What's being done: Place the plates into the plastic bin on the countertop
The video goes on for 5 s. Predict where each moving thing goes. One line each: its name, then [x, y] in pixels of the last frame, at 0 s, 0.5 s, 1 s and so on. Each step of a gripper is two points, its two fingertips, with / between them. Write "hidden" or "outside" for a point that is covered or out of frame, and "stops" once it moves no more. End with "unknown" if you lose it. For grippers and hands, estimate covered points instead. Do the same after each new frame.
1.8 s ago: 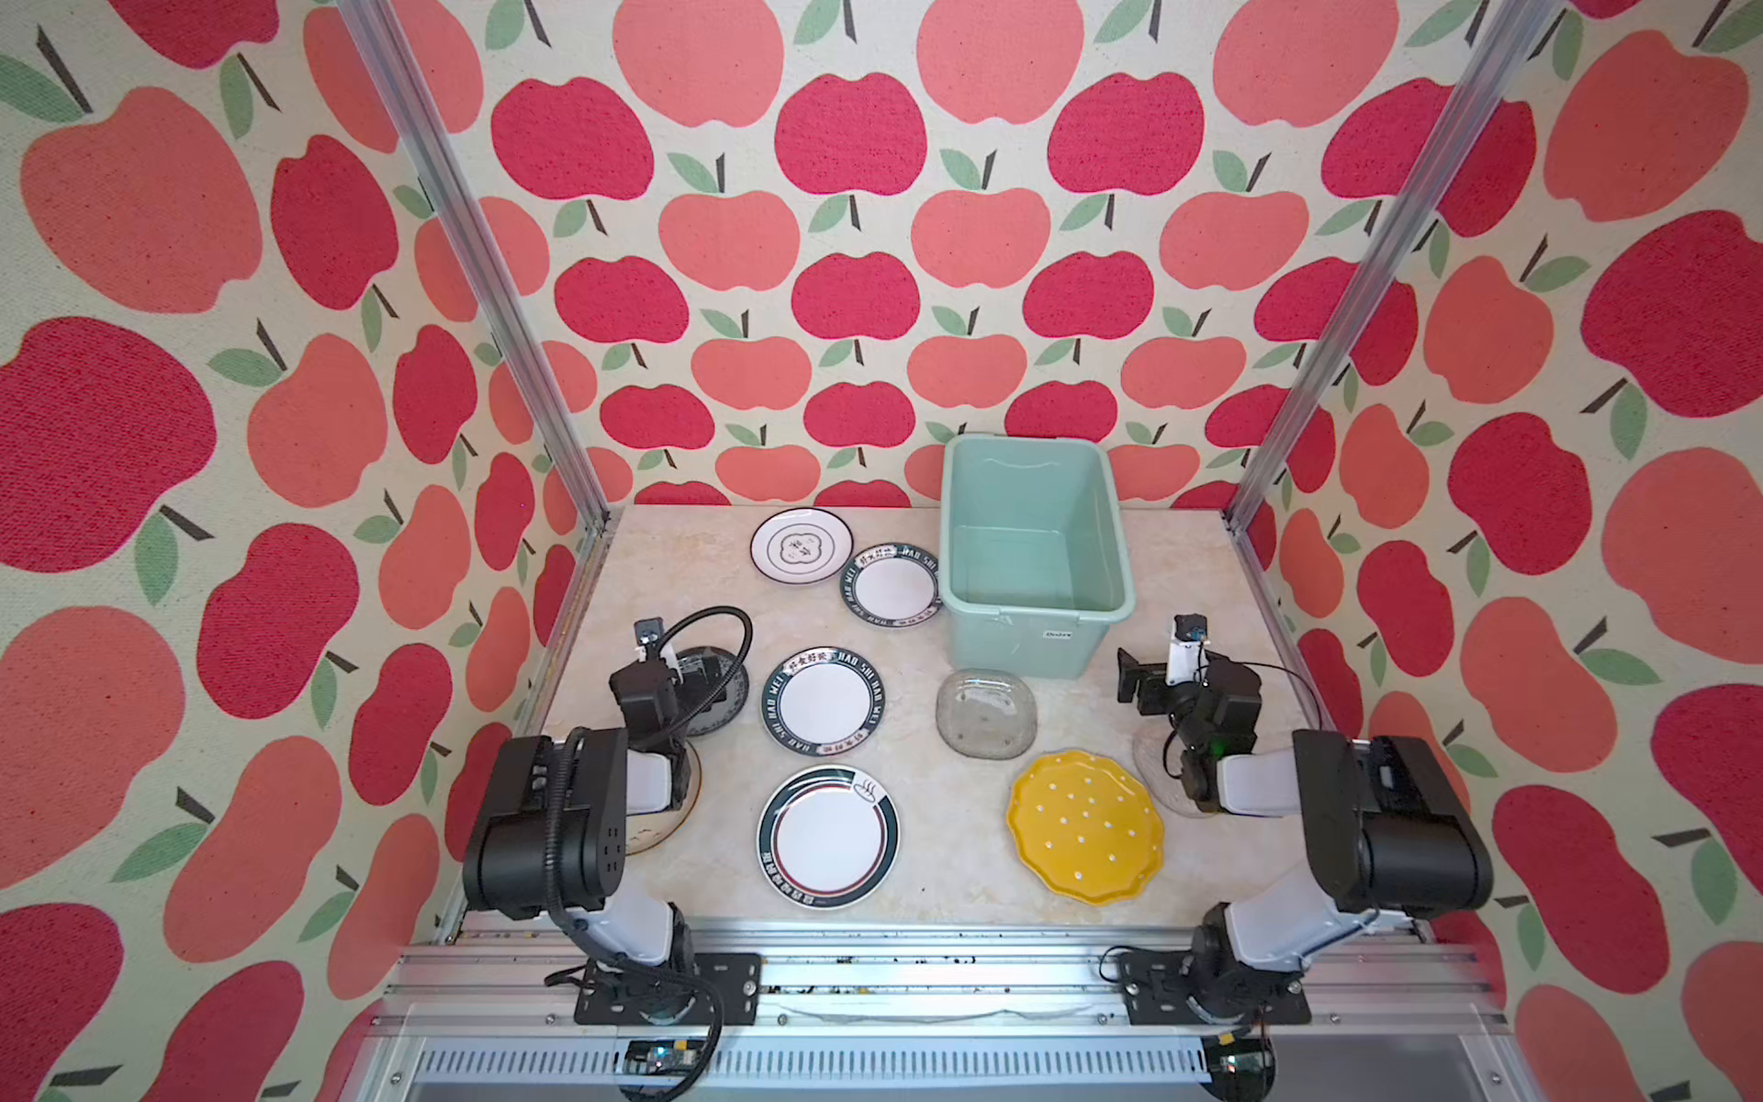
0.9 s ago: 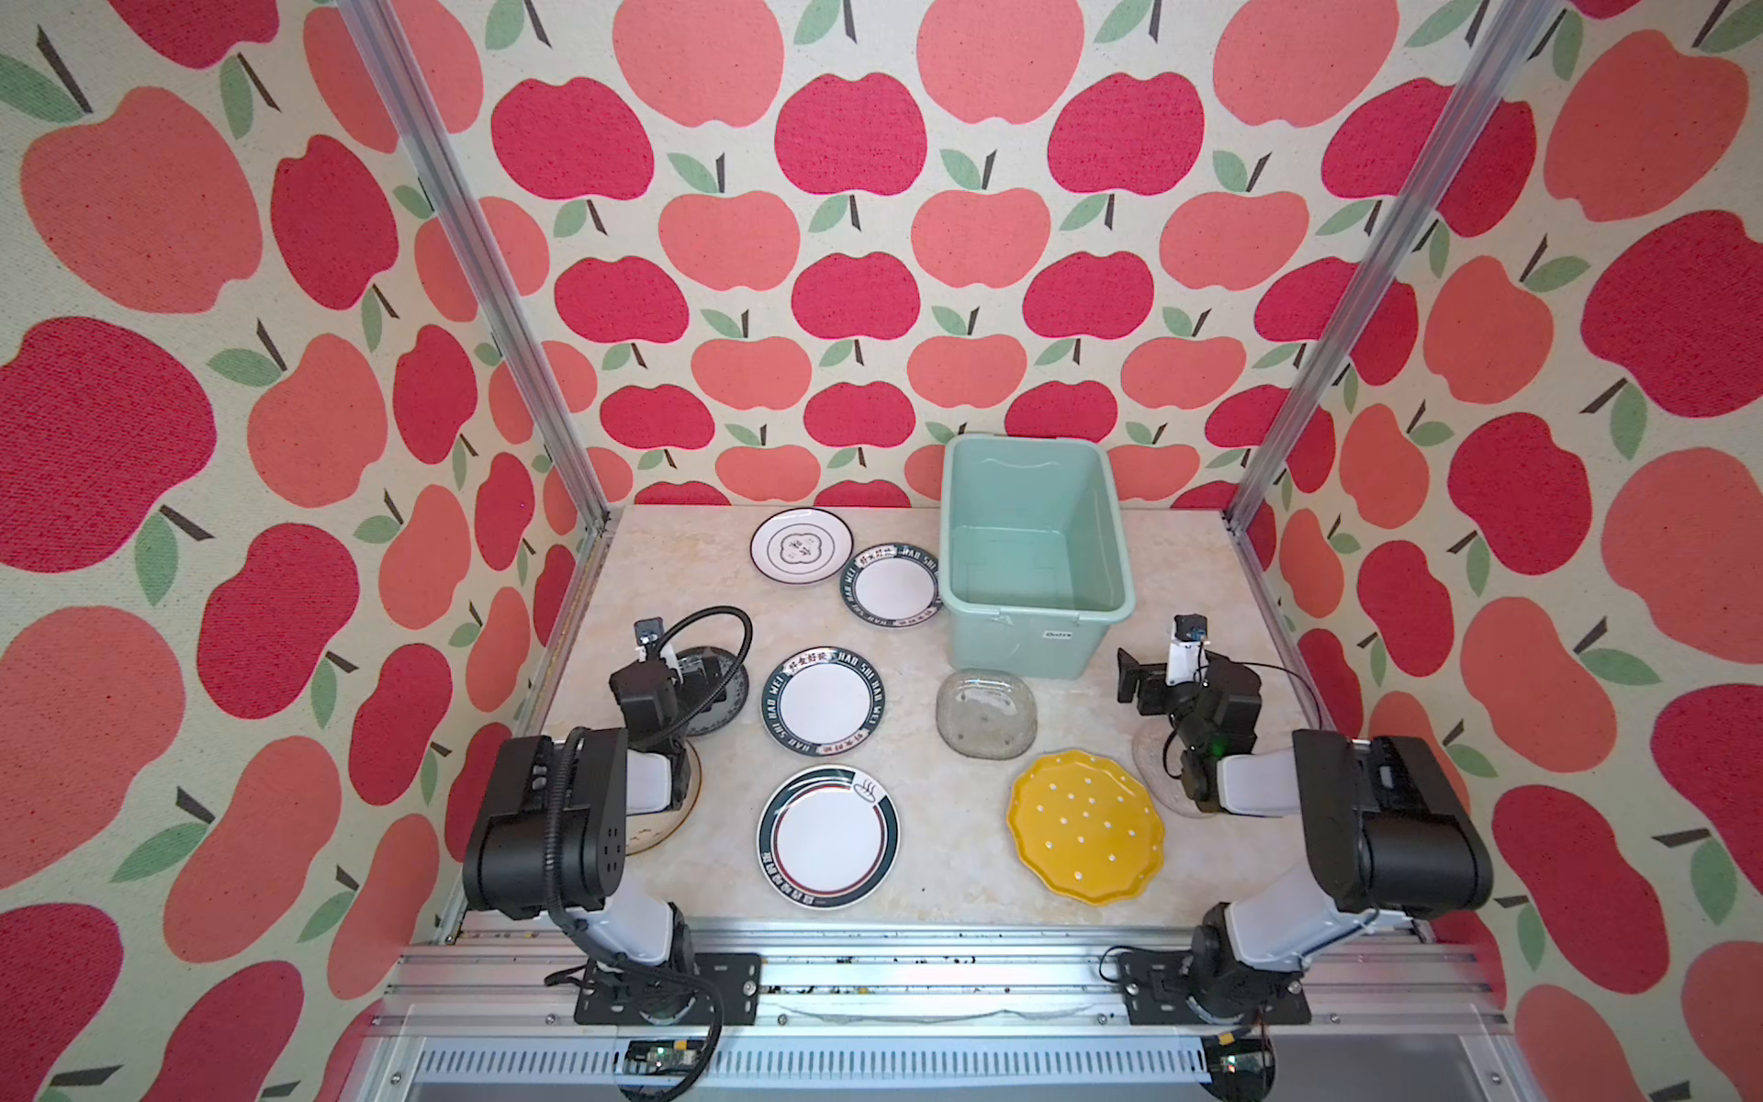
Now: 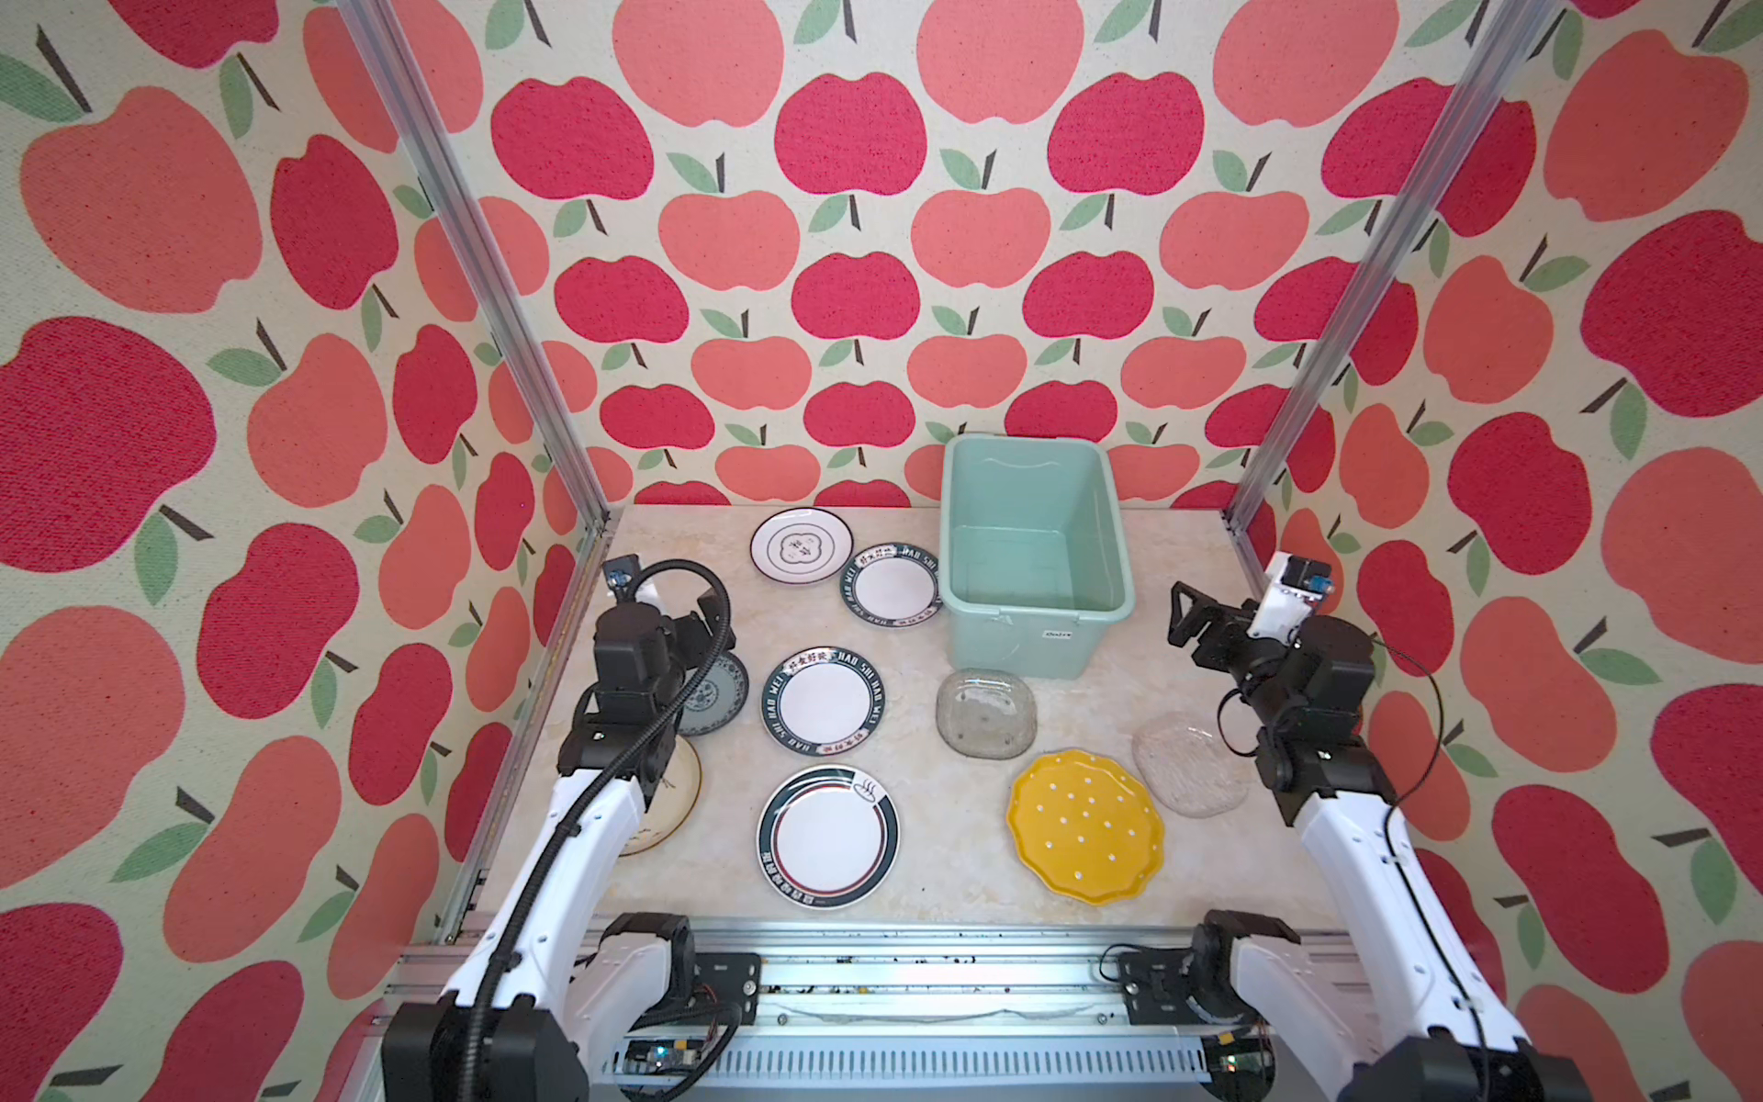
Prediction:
yellow dotted plate: [1085, 824] [1085, 824] [1085, 824] [1085, 824] [1085, 824] [1088, 821] [1080, 818] [1069, 818] [1063, 802] [1056, 788] [1043, 773]
robot's left gripper: [643, 616]/[714, 595] [747, 730]/[799, 697] [909, 790]/[978, 777] [980, 807]/[1044, 791] [1004, 817]/[1052, 801] [1012, 815]/[1034, 807] [1009, 817]/[1027, 809] [998, 820]/[1014, 812] [997, 791]/[1014, 785] stops
robot's right gripper: [1176, 588]/[1241, 605] [1150, 705]/[1198, 750] [1138, 782]/[1195, 837] [1128, 802]/[1190, 856] [1111, 806]/[1168, 860] [1104, 797]/[1157, 847] [1107, 818]/[1148, 849] [1106, 825]/[1136, 846] [1090, 818]/[1118, 840] [1077, 806]/[1101, 829] [1078, 786]/[1108, 813]

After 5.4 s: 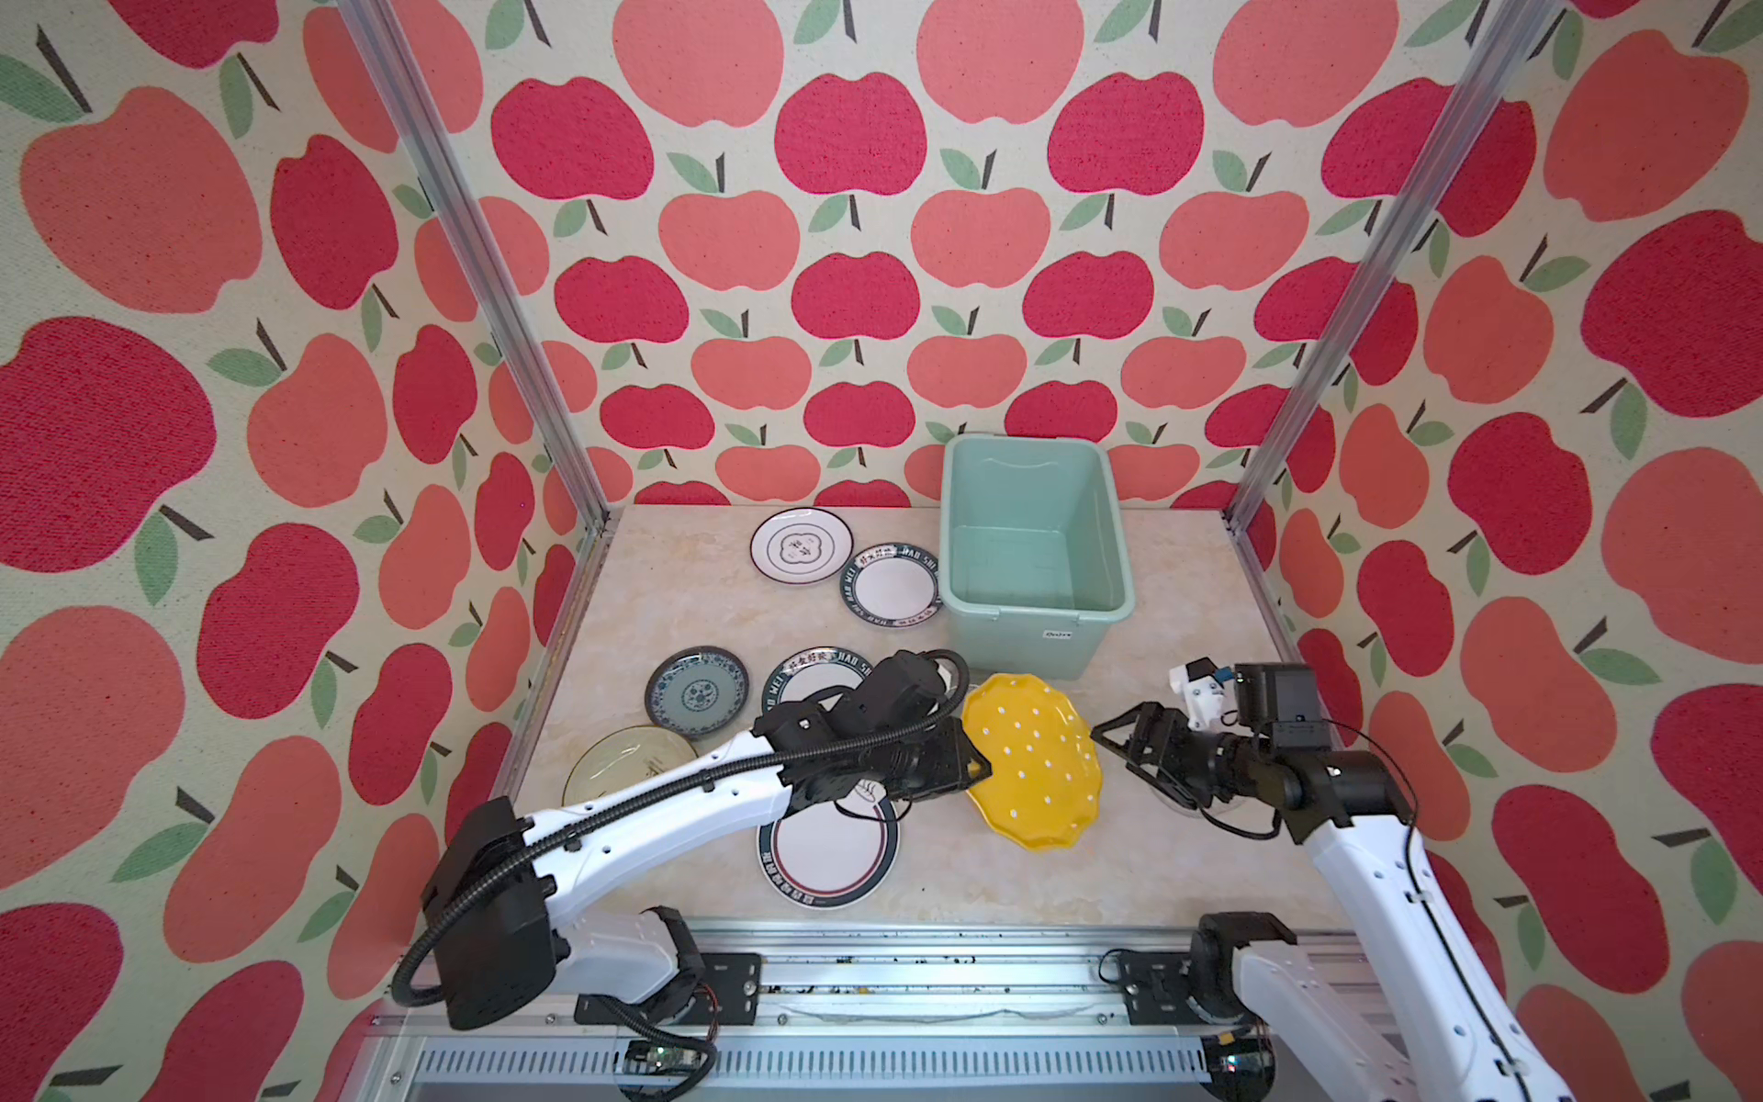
yellow dotted plate: [1030, 760] [974, 666] [981, 578] [1002, 542] [1014, 532] [1032, 518] [1044, 515] [1077, 537] [1088, 537] [1108, 525] [1127, 521]
robot's left gripper: [975, 773]/[989, 769] [905, 689]/[916, 681] [953, 605]/[961, 594] [972, 577]/[979, 564] [984, 576]/[989, 563] [1003, 562]/[1009, 550] [1012, 574]/[1025, 555] [985, 560]/[1002, 539] [910, 561]/[932, 539] [927, 559]/[958, 547] [957, 574]/[971, 570]
robot's right gripper: [1093, 734]/[1126, 764] [1100, 652]/[1117, 680] [1068, 628]/[1077, 660] [1036, 589]/[1044, 625] [1028, 570]/[1032, 593] [1044, 562]/[1045, 577] [1066, 561]/[1067, 575] [1114, 575]/[1116, 588] [1125, 573]/[1126, 586] [1143, 556]/[1144, 569] [1161, 556]/[1161, 569]

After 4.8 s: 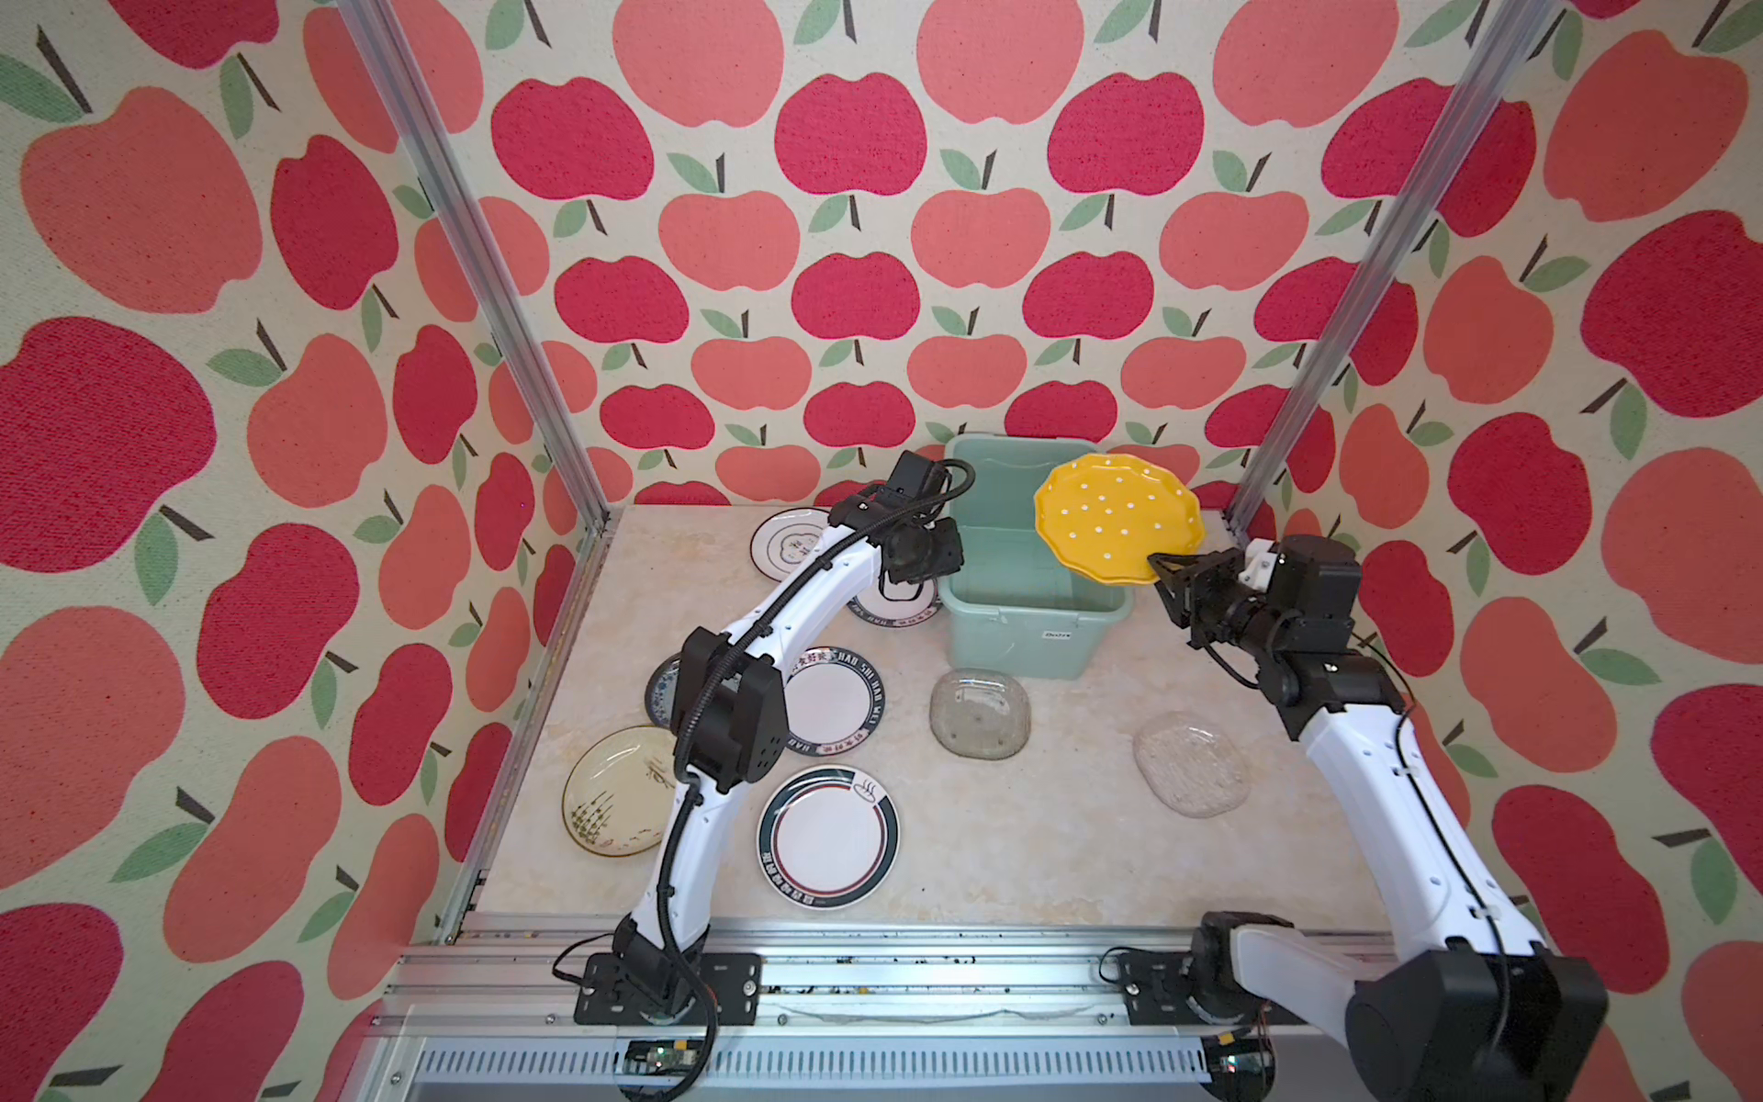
yellow dotted plate: [1118, 518] [1139, 525] [1150, 528] [1160, 537] [1124, 515] [1102, 515] [1066, 510] [1058, 521] [1053, 548] [1050, 571] [1047, 571]
mint green plastic bin: [1036, 554] [1059, 563] [1074, 569] stops
robot's left gripper: [942, 566]/[961, 560] [977, 583]/[987, 580] [1005, 599]/[1015, 595] [1010, 616]/[1027, 606] [989, 611]/[1024, 588] [941, 564]/[984, 552] [891, 590]/[938, 586] [864, 603]/[911, 598] [852, 624]/[899, 619] [847, 645]/[894, 641] [843, 653]/[890, 648]
robot's right gripper: [1153, 555]/[1153, 569] [1170, 563]/[1170, 576] [1180, 567]/[1179, 580] [1188, 575]/[1187, 590] [1153, 551]/[1155, 565] [1129, 541]/[1131, 555] [1080, 530]/[1081, 544] [1068, 536]/[1069, 550] [1053, 561]/[1055, 574] [1055, 585]/[1057, 598] [1051, 586]/[1053, 603]

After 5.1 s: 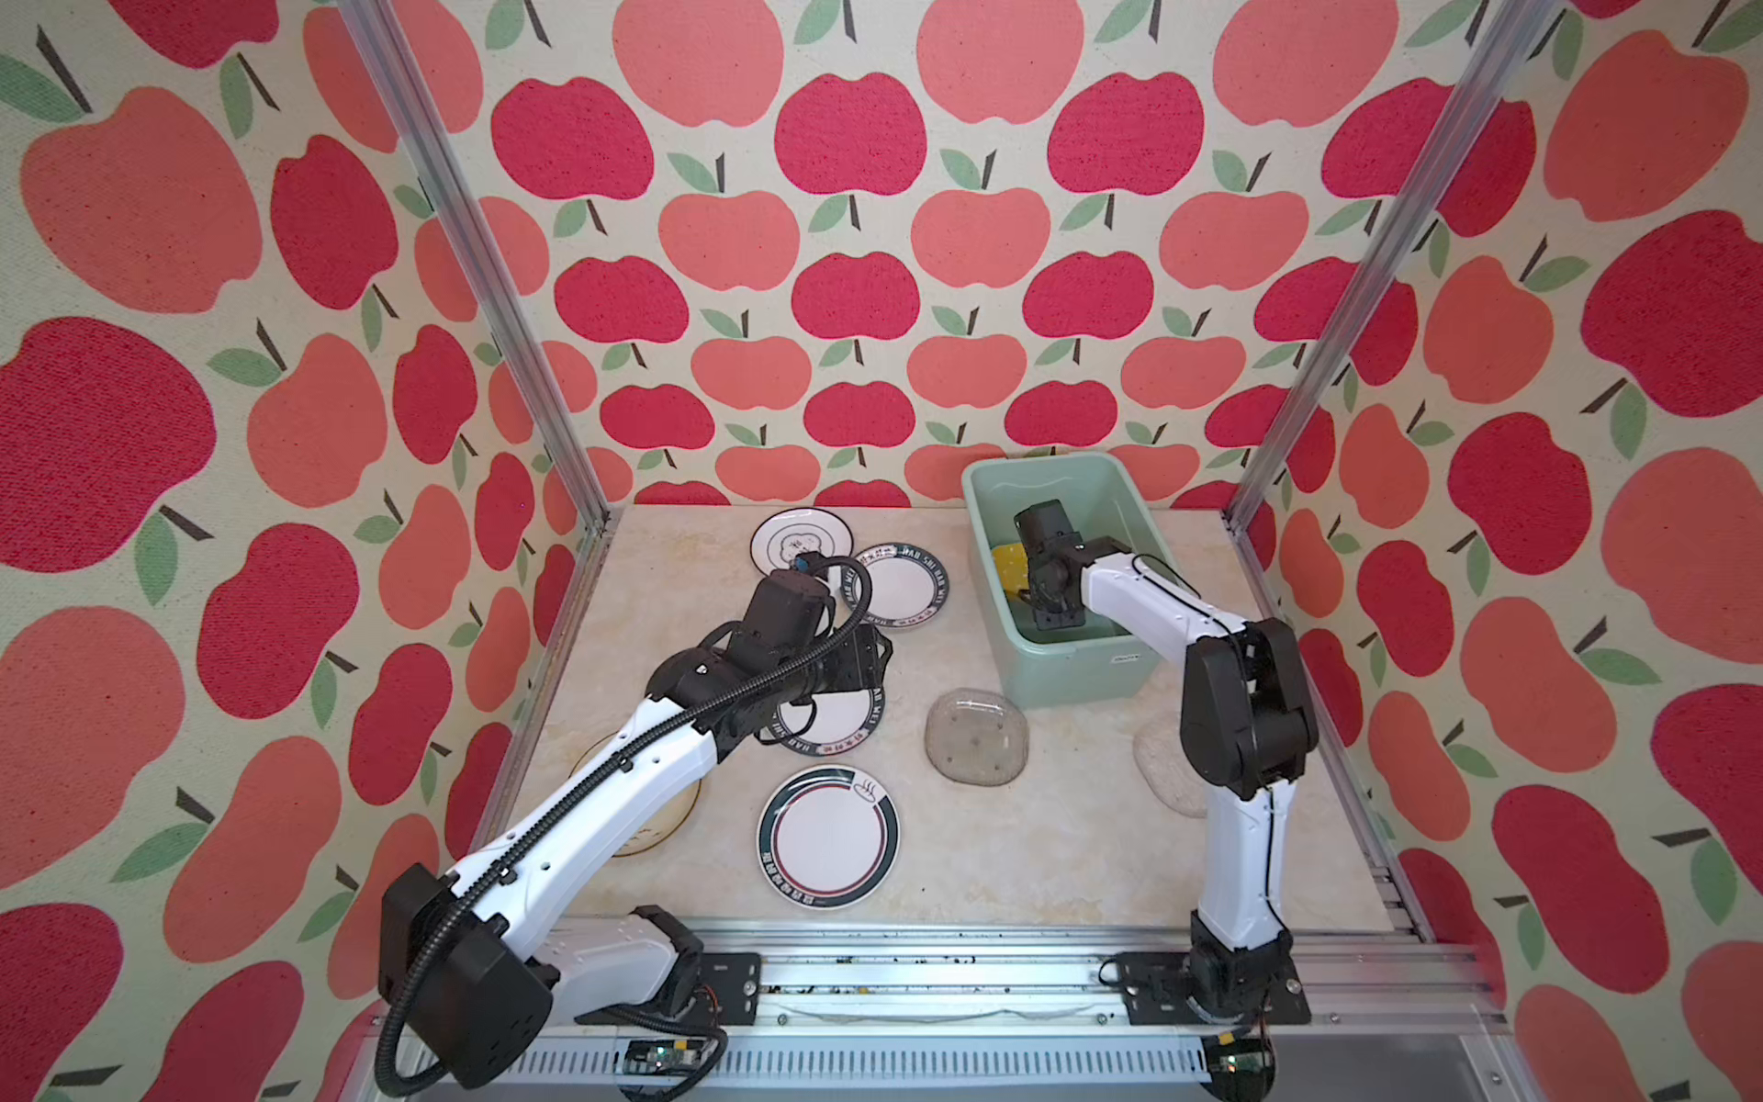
robot's left gripper: [842, 652]/[890, 647] [845, 657]/[892, 651] [806, 644]/[868, 636] [729, 667]/[797, 646] [715, 781]/[774, 732] [736, 855]/[793, 800] [741, 873]/[799, 820] [753, 875]/[808, 822] [766, 866]/[811, 823] [772, 862]/[813, 821] [777, 857]/[817, 817]
robot's right gripper: [1050, 590]/[1053, 608] [1061, 587]/[1069, 625] [1068, 505]/[1093, 544] [1053, 542]/[1086, 562] [919, 681]/[952, 680] [866, 769]/[903, 765] [860, 794]/[894, 793] [864, 798]/[889, 799] [864, 797]/[887, 799] stops

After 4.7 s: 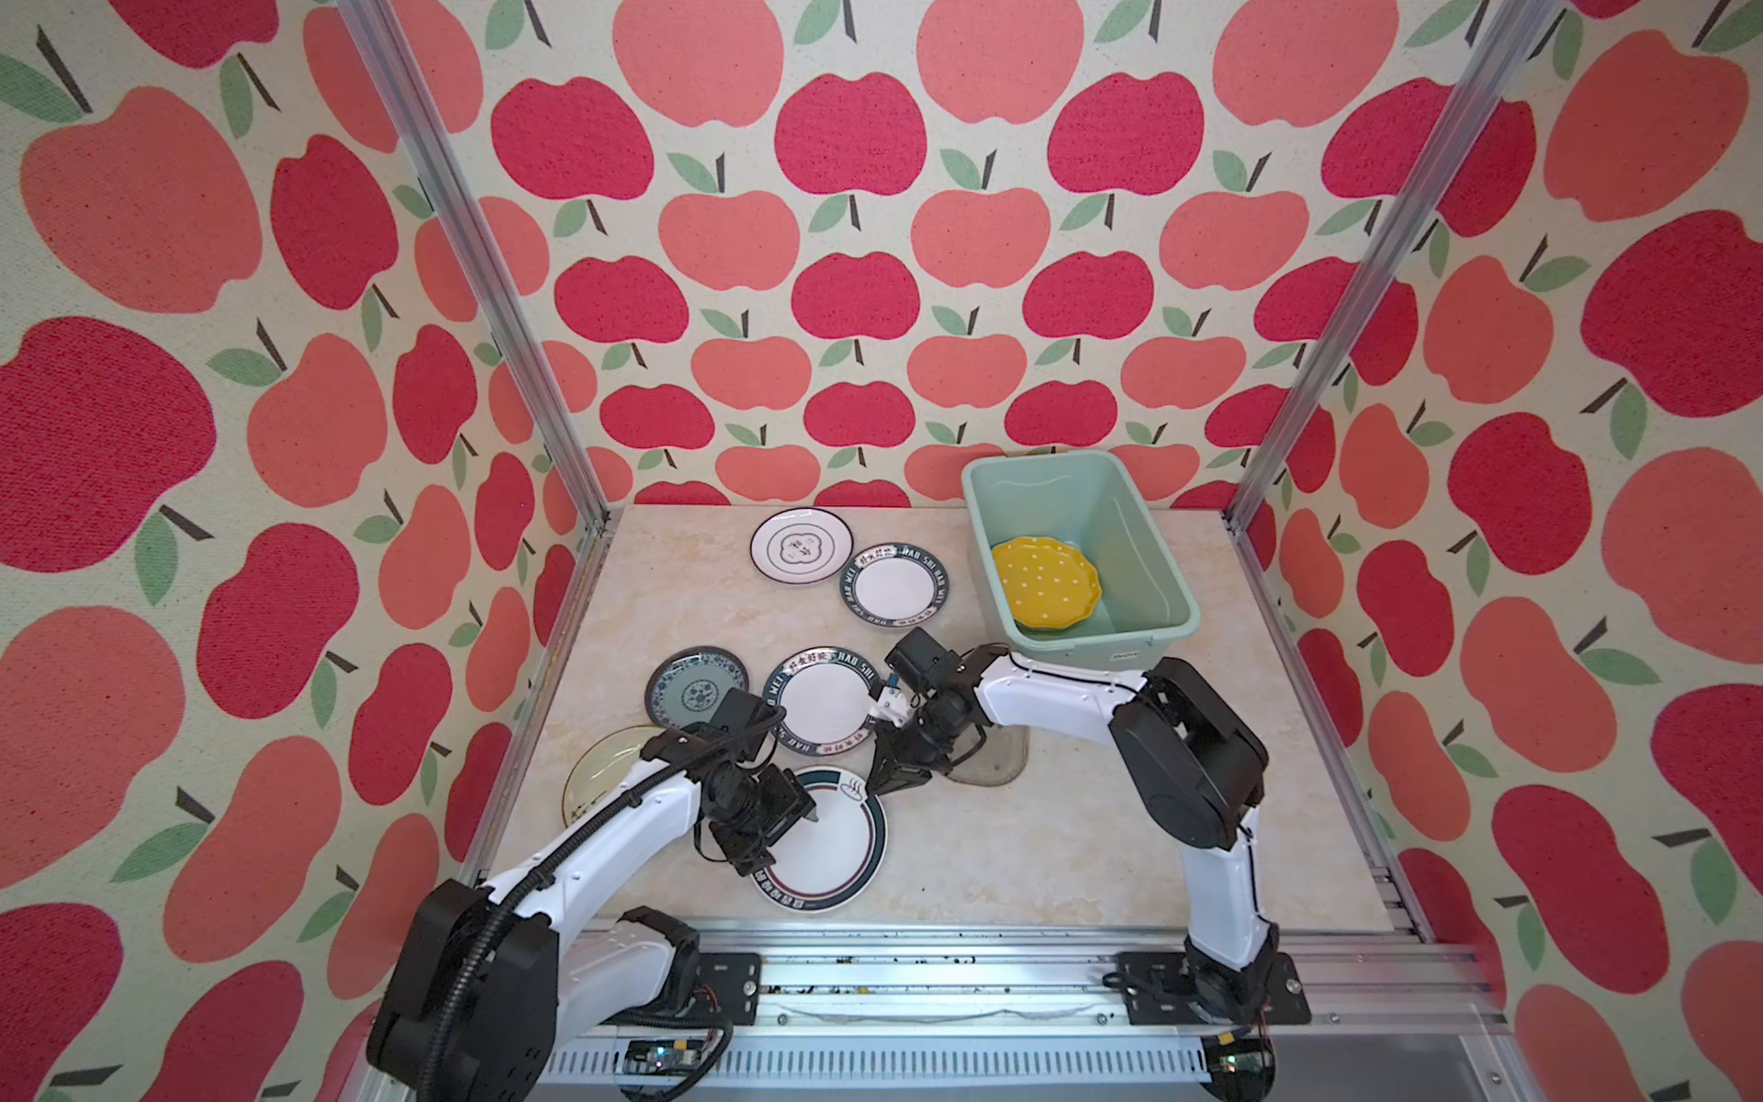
white plate with green and red rim: [815, 838] [813, 824] [829, 815] [835, 814] [841, 812] [843, 810] [845, 808] [840, 804] [840, 807] [846, 793] [852, 777]
robot's left gripper: [775, 859]/[815, 819] [778, 853]/[817, 813] [750, 834]/[803, 792] [755, 876]/[804, 836] [782, 856]/[806, 836] [780, 845]/[789, 838] [781, 826]/[785, 823] [779, 822]/[781, 819] [781, 825]/[782, 822] [785, 811]/[786, 808] [790, 804]/[792, 802]
robot's right gripper: [868, 792]/[874, 793] [872, 792]/[875, 793] [886, 780]/[888, 780] [904, 782]/[907, 783] [901, 782]/[904, 782] [906, 786]/[910, 786] [897, 795]/[918, 798] [889, 779]/[922, 784] [897, 765]/[929, 777] [908, 769]/[938, 791] [884, 745]/[906, 771]

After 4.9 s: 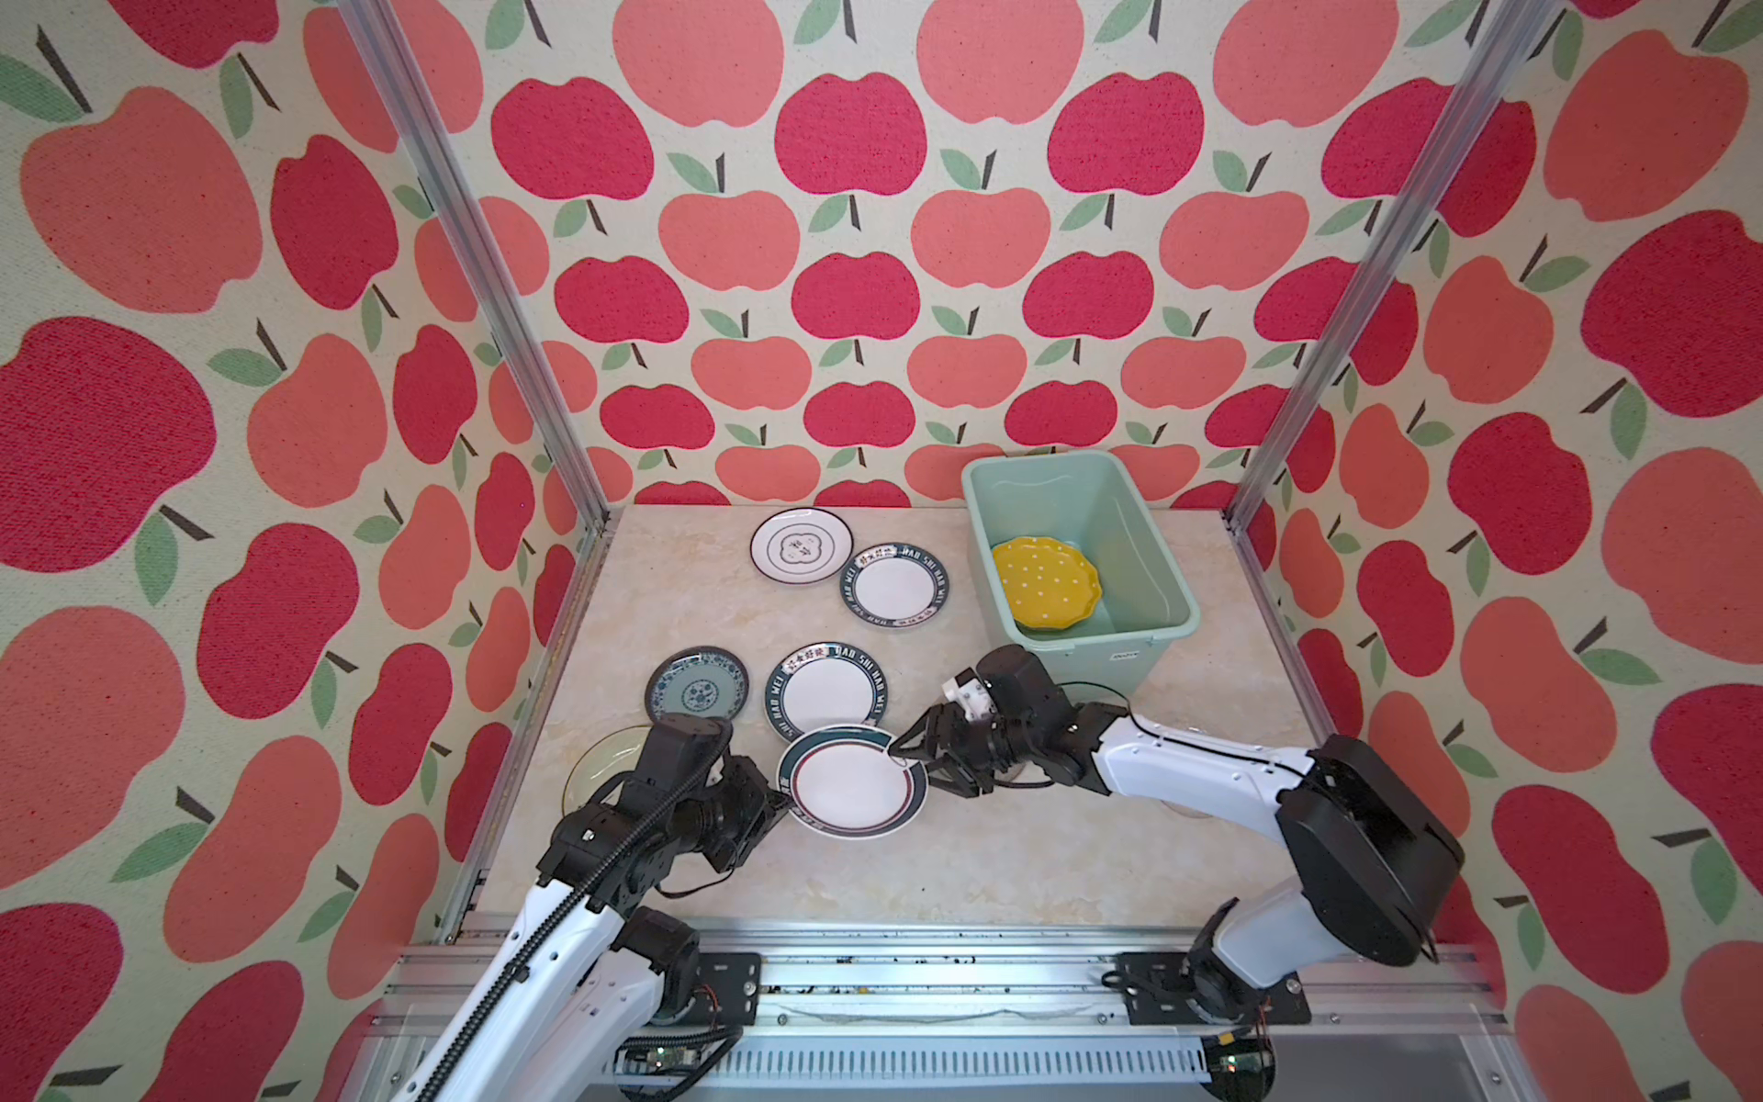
white plate with green and red rim: [851, 780] [855, 766] [859, 752] [878, 707] [917, 614] [975, 572] [1032, 529] [1055, 531] [1053, 546] [1051, 558] [1048, 571]
robot's left gripper: [788, 805]/[790, 802] [798, 796]/[800, 794] [798, 790]/[799, 787] [773, 768]/[791, 735] [758, 688]/[805, 656] [801, 583]/[869, 580] [859, 570]/[928, 583] [871, 579]/[938, 591] [873, 586]/[938, 598] [880, 591]/[942, 602] [888, 596]/[948, 606]
robot's right gripper: [891, 751]/[915, 777] [870, 743]/[885, 763] [883, 745]/[887, 751] [897, 727]/[901, 732] [946, 608]/[950, 613] [1027, 509]/[1028, 517] [1079, 511]/[1079, 519] [1073, 529]/[1074, 536] [1066, 551]/[1067, 558] [1062, 559]/[1064, 571] [1058, 595]/[1061, 615]

